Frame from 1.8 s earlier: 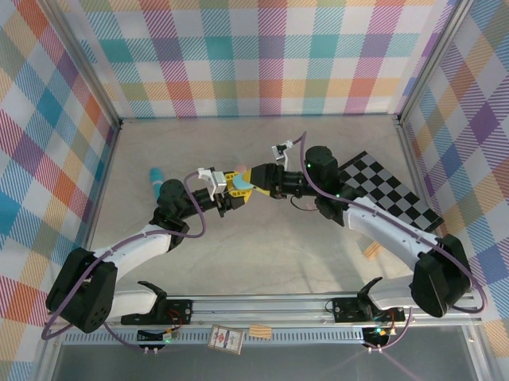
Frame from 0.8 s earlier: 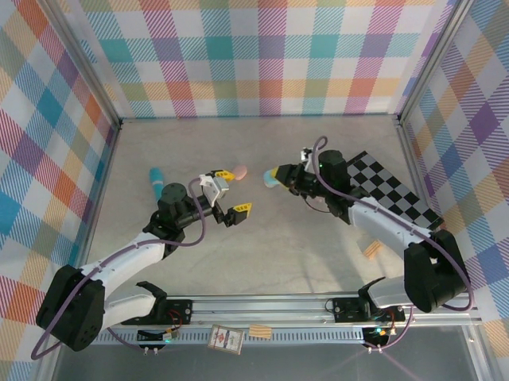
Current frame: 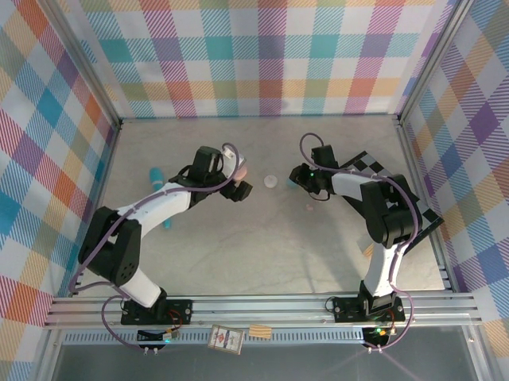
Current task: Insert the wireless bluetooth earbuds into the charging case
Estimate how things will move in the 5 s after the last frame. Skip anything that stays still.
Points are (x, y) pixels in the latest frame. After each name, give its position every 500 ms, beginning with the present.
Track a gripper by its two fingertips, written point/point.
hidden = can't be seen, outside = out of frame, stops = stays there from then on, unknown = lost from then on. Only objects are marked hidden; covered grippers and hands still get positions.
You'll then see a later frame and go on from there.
pink earbud case: (239, 172) hidden hidden hidden hidden (259, 178) (268, 188) (269, 192) (268, 189) (264, 185) (262, 180)
robot's left gripper: (227, 170)/(247, 185) (225, 168)/(246, 181) (229, 171)/(244, 179) (234, 173)/(242, 177) (238, 178)/(245, 182) (257, 182)/(260, 190) (266, 189)/(268, 199) (265, 191)/(267, 201) (266, 185)/(269, 201) (259, 171)/(267, 196) (260, 164)/(267, 188)
robot's right gripper: (292, 178)/(298, 182) (295, 170)/(310, 177) (303, 173)/(320, 180) (304, 178)/(321, 184) (297, 179)/(310, 185) (287, 183)/(297, 190) (272, 190)/(281, 196) (269, 189)/(275, 193) (268, 190)/(271, 192) (267, 183)/(269, 186) (268, 176)/(267, 180)

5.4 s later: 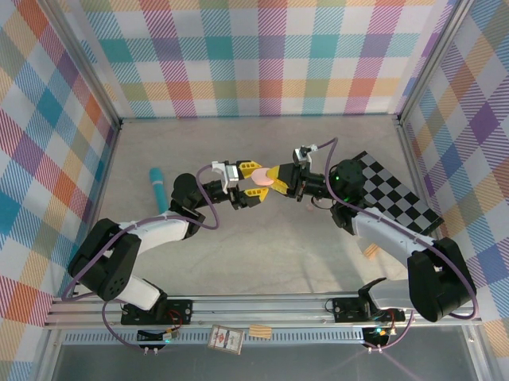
pink earbud case: (262, 176) (262, 176) (262, 177) (262, 177) (263, 180) (264, 192) (264, 203) (264, 206) stops
robot's left gripper: (262, 169)/(267, 187) (264, 172)/(267, 187) (265, 172)/(267, 186) (265, 173)/(268, 186) (266, 176)/(268, 186) (266, 188)/(266, 199) (269, 206)/(268, 217) (268, 207)/(267, 218) stops
robot's right gripper: (268, 174)/(267, 178) (267, 174)/(267, 178) (267, 175)/(266, 179) (267, 175)/(266, 179) (268, 174)/(268, 183) (275, 202)/(286, 185) (269, 216)/(279, 189) (270, 209)/(281, 185) (270, 197)/(283, 175) (268, 203)/(277, 183) (274, 205)/(284, 182)

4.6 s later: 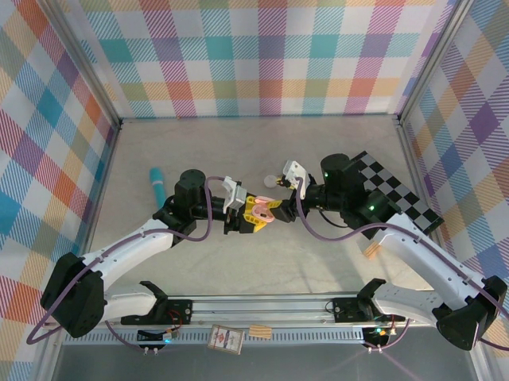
pink earbud case: (263, 210) (264, 208) (265, 206) (267, 203) (267, 199) (267, 196) (267, 195) (268, 194) (268, 194) (266, 194) (263, 195)
robot's left gripper: (267, 212)/(266, 222) (268, 210)/(267, 221) (268, 209)/(267, 220) (268, 201)/(267, 222) (270, 195)/(270, 214) (271, 196)/(271, 210) (272, 197)/(271, 210) (272, 198)/(271, 209) (272, 198)/(272, 208) (269, 197)/(269, 207) (265, 198)/(266, 208)
robot's right gripper: (268, 204)/(277, 183) (272, 204)/(282, 184) (271, 201)/(272, 198) (272, 198)/(273, 196) (273, 192)/(274, 190) (273, 189)/(273, 187) (273, 190)/(273, 188) (272, 192)/(275, 186) (276, 201)/(287, 180) (316, 170)/(331, 166) (316, 189)/(329, 191)

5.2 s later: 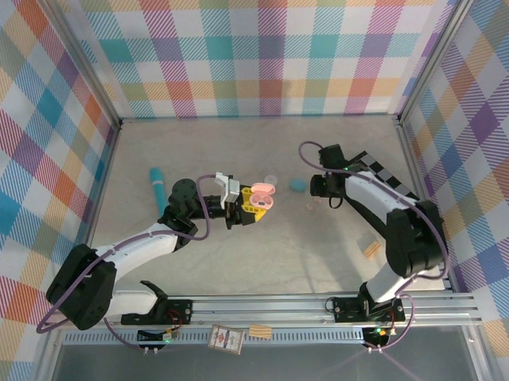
pink earbud case: (262, 196) (260, 198) (259, 198) (259, 198) (259, 196) (259, 188) (261, 180) (270, 182) (275, 183) (277, 182) (279, 181)
pink earbud: (318, 199) (318, 199) hidden hidden hidden hidden (305, 193) (294, 193) (282, 190) stops
robot's left gripper: (264, 198)/(265, 208) (263, 200)/(263, 210) (262, 199)/(263, 210) (262, 199)/(263, 210) (262, 199)/(263, 209) (260, 189)/(263, 198) (262, 182)/(267, 191) (271, 184)/(277, 193) (277, 186)/(283, 195) (281, 184)/(286, 192) (282, 185)/(287, 194)
robot's right gripper: (316, 189)/(328, 190) (313, 194)/(322, 191) (314, 198)/(323, 195) (316, 198)/(321, 196) (316, 195)/(321, 194) (310, 191)/(314, 192) (307, 187)/(310, 189) (297, 188)/(300, 191) (277, 183)/(280, 185) stops

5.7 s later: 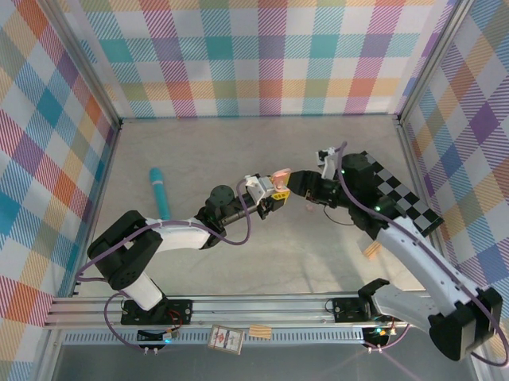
pink earbud case: (282, 180) (267, 179) stops
pink earbud: (284, 187) (271, 184) stops
robot's left gripper: (282, 182)/(288, 191) (268, 180)/(274, 188) stops
robot's right gripper: (285, 180)/(292, 183) (314, 198)/(323, 203) (307, 205)/(315, 213) (305, 204)/(311, 212) (306, 197)/(312, 204) (307, 198)/(313, 205) (307, 200)/(311, 204) (307, 200)/(310, 203) (309, 201)/(313, 203) (308, 190)/(313, 191) (291, 181)/(296, 180)

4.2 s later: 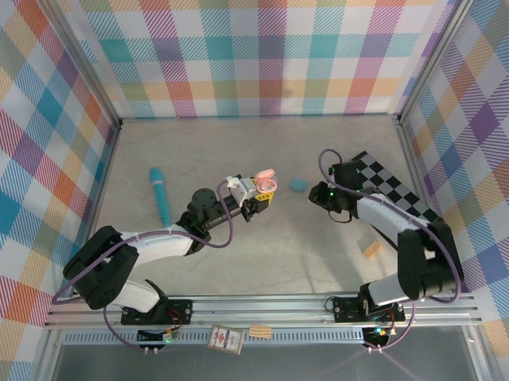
robot's right gripper: (311, 197)/(315, 199) (302, 183)/(307, 184) (286, 181)/(291, 180) (277, 179)/(282, 177) (276, 180)/(281, 178) (275, 182)/(280, 180) (272, 184)/(278, 181) (272, 186)/(284, 179) (269, 171)/(287, 167) (264, 174)/(283, 170) (277, 173)/(295, 173)

